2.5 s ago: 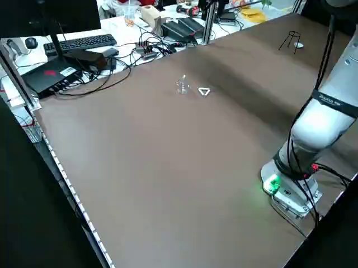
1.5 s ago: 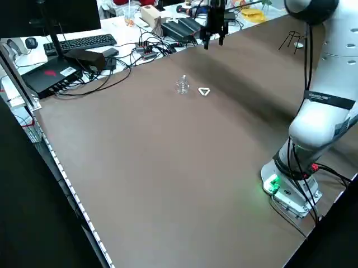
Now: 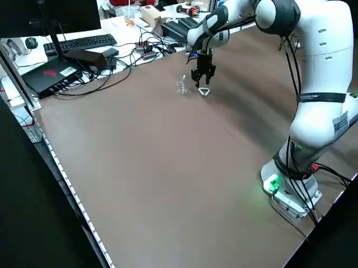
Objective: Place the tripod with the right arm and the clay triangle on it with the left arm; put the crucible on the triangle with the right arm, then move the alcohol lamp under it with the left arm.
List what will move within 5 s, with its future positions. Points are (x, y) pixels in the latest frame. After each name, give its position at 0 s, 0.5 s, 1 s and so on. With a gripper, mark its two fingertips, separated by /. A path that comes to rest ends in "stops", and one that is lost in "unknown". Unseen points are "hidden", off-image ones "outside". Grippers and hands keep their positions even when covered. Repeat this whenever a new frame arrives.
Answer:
black wire tripod: (290, 41) (290, 41) (290, 41) (290, 41) (290, 40) (289, 39) (288, 38) (276, 46) (265, 53) (255, 61) (255, 65)
white clay triangle: (204, 91) (204, 91) (204, 91) (204, 91) (204, 84) (205, 73) (206, 61) (210, 55) (214, 49) (218, 43) (229, 41)
left gripper: (197, 87)/(208, 84) (198, 90)/(206, 88) (198, 94)/(204, 92) (200, 95)/(203, 94) (202, 87)/(204, 86) (204, 74)/(206, 73) (206, 61)/(208, 60) (209, 55)/(212, 54) (213, 48)/(215, 47) (217, 42)/(219, 41) (229, 40)/(231, 39)
right gripper: outside outside (295, 33)/(302, 35) (297, 34)/(300, 36) (296, 34)/(298, 35) (295, 33)/(297, 34) (294, 32)/(296, 33) (283, 39)/(285, 40) (273, 47)/(275, 48) (263, 54)/(265, 55) (263, 58)/(265, 59)

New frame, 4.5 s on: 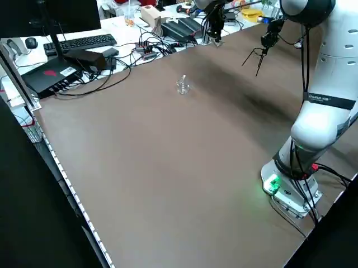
white clay triangle: (218, 43) (228, 41) (235, 42) (241, 43) (246, 44) (251, 46) (256, 49) (259, 51) (259, 54) (259, 57) (258, 58)
left gripper: (216, 42)/(219, 41) (228, 40)/(230, 39) (235, 41)/(237, 40) (240, 43)/(242, 42) (245, 44)/(248, 43) (251, 47)/(253, 46) (256, 49)/(258, 48) (258, 52)/(261, 51) (258, 55)/(261, 53) (258, 57)/(261, 56) (250, 54)/(256, 47)
right gripper: (263, 54)/(265, 55) (263, 58)/(265, 58) (263, 54)/(267, 54) (263, 48)/(269, 49) (263, 42)/(272, 43) (270, 35)/(279, 36) (279, 27)/(288, 29) (285, 24)/(294, 26) (289, 25)/(298, 27) (293, 26)/(302, 29) (294, 32)/(303, 34)

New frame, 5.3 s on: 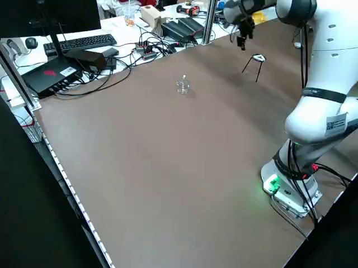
left gripper: (243, 50)/(251, 39) (217, 53)/(228, 44) (191, 55)/(204, 49) (169, 59)/(184, 54) (164, 65)/(177, 61) (160, 71)/(171, 68) (156, 75)/(166, 74) (153, 72)/(166, 75) (159, 76)/(172, 81) (166, 80)/(177, 86) (174, 82)/(185, 89)
right gripper: (294, 36)/(304, 39) (295, 39)/(303, 41) (296, 41)/(302, 43) (297, 43)/(301, 44) (297, 40)/(301, 42) (297, 38)/(301, 40) (296, 35)/(300, 37) (291, 31)/(294, 32) (281, 36)/(284, 37) (270, 41)/(274, 42) (264, 47)/(267, 48)

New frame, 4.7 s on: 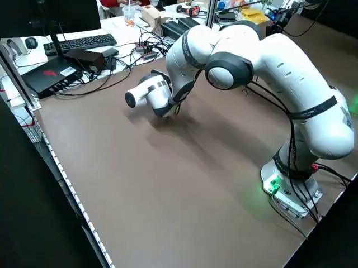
left gripper: (168, 82)/(179, 88) (177, 83)/(188, 90) (185, 80)/(194, 86) (199, 76)/(208, 82) (218, 72)/(226, 78) (237, 68)/(245, 73) (242, 68)/(250, 74) (243, 70)/(252, 75) (245, 71)/(253, 77) (243, 70)/(251, 76) (240, 69)/(248, 75)
right gripper: (267, 42)/(270, 44) (263, 49)/(266, 50) (262, 51)/(265, 53) (263, 48)/(267, 50) (265, 41)/(271, 43) (268, 34)/(276, 36) outside outside outside outside outside

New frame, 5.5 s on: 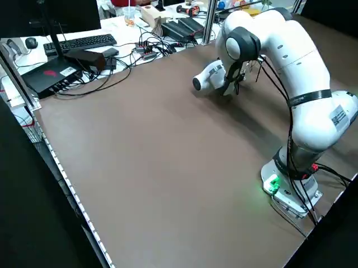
glass alcohol lamp: (244, 68) (246, 68) (249, 69) (251, 70) (253, 71) stops
left gripper: (238, 68)/(246, 74) (241, 69)/(249, 74) (244, 69)/(253, 75) (246, 69)/(256, 76) (247, 69)/(258, 76) (236, 63)/(247, 72) (224, 55)/(236, 63) (215, 47)/(228, 50) (206, 39)/(221, 38) (201, 31)/(217, 30) (197, 24)/(214, 23)

